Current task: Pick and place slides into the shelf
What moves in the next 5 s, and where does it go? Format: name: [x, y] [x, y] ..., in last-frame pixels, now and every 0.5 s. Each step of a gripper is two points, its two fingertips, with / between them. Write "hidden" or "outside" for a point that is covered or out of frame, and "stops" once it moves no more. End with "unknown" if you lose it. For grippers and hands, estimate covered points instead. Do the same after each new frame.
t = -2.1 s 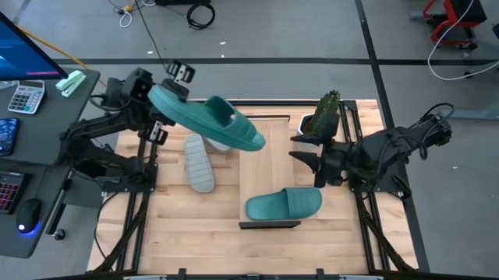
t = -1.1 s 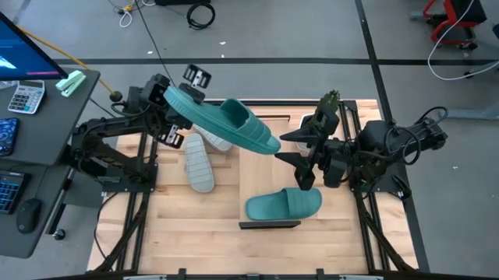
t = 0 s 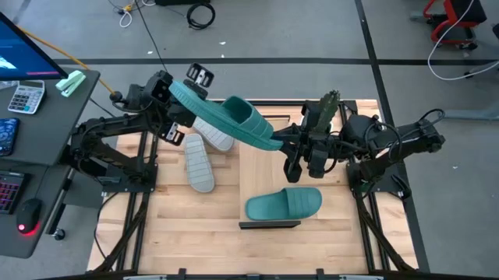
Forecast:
teal slide sandal: [227, 117] [229, 110] [251, 108] [273, 77] [294, 46] [294, 68] [285, 119] [289, 149] [289, 154] [289, 158] [288, 162]
robot's left gripper: [203, 100]/[198, 109] [223, 97]/[209, 117] [239, 103]/[227, 120] [252, 113]/[241, 127] [259, 120]/[247, 137] [258, 128]/[252, 144] [239, 129]/[233, 143] [220, 127]/[213, 139] [221, 132]/[213, 144] stops
robot's right gripper: [263, 139]/[264, 136] [272, 128]/[273, 125] [298, 112]/[299, 108] [306, 104]/[307, 101] [313, 96]/[315, 92] [322, 102]/[324, 98] [321, 131]/[321, 129] [322, 152]/[322, 149] [319, 158]/[318, 156] [318, 161]/[317, 159] [317, 165]/[316, 163]

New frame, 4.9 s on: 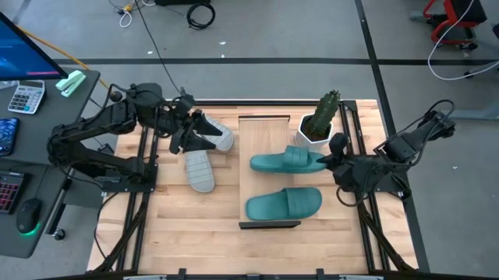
robot's right gripper: [318, 164]/[317, 162] [314, 170]/[314, 168] [314, 171]/[313, 169] [315, 173]/[313, 168] [316, 176]/[313, 170] [318, 172]/[314, 165] [319, 177]/[314, 170] [321, 176]/[316, 169] [320, 172]/[315, 165] [321, 176]/[316, 169] [324, 177]/[318, 170]

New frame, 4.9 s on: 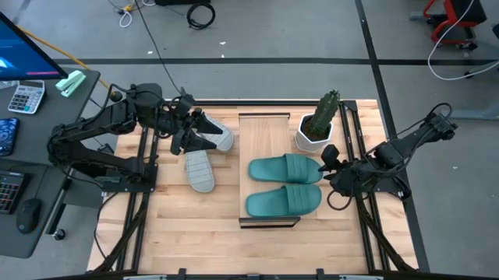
robot's left gripper: [223, 132]/[216, 146] [222, 130]/[219, 144] [221, 150]/[225, 163] [219, 146]/[227, 157] [201, 142]/[213, 153] [190, 132]/[206, 138] [179, 132]/[196, 136] [181, 132]/[198, 137] [179, 129]/[195, 134] [182, 132]/[197, 137] [181, 142]/[196, 147]
robot's right gripper: [323, 177]/[318, 170] [326, 171]/[321, 164] [328, 183]/[324, 176] [332, 201]/[331, 197] [336, 209]/[336, 207] [335, 210]/[335, 208] [331, 206]/[331, 205] [329, 209]/[329, 207] [327, 212]/[327, 210] stops

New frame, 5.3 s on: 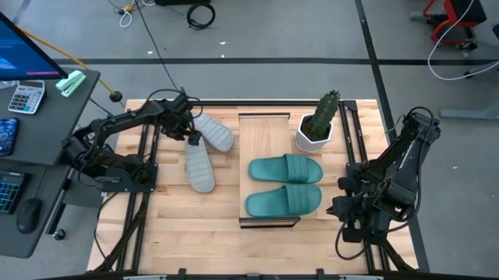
robot's left gripper: [185, 140]/[199, 144] [184, 142]/[198, 144] [187, 142]/[201, 144] [188, 137]/[201, 139] [189, 144]/[203, 146] [197, 163]/[208, 175] [203, 178]/[211, 193] [196, 180]/[202, 195] [198, 179]/[203, 193] [195, 184]/[196, 186] [202, 179]/[202, 179]

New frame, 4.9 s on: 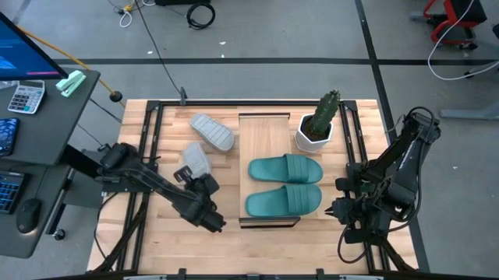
light grey slide sandal: [198, 168] [216, 183] [217, 179] [217, 179] [217, 179] [217, 179] [217, 179] [217, 178] [216, 175] [214, 174] [212, 172]
robot's left gripper: [199, 181]/[200, 181] [203, 157]/[203, 157] [201, 165]/[203, 168] [216, 193]/[218, 203] [222, 195]/[225, 207] [228, 193]/[232, 210] [230, 191]/[230, 208] [231, 191]/[232, 207] [232, 185]/[234, 200] [232, 182]/[235, 192] [233, 185]/[233, 187]

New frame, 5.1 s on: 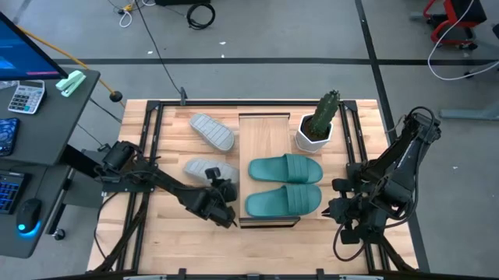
light grey slide sandal: [212, 172] [192, 171] [194, 145] [203, 119] [223, 127] [231, 127] [235, 119] [246, 124] [254, 128] [257, 128] [259, 128]
robot's left gripper: [230, 182]/[231, 185] [207, 170]/[209, 172] [206, 136]/[209, 138] [191, 108]/[194, 109] [209, 117]/[212, 117] [210, 116]/[212, 115] [210, 110]/[211, 108] [226, 115]/[228, 114] [235, 120]/[236, 119] [236, 120]/[237, 119] [239, 121]/[241, 120]
robot's right gripper: [323, 215]/[322, 213] [323, 215]/[322, 213] [320, 212]/[320, 210] [317, 208]/[316, 206] stops

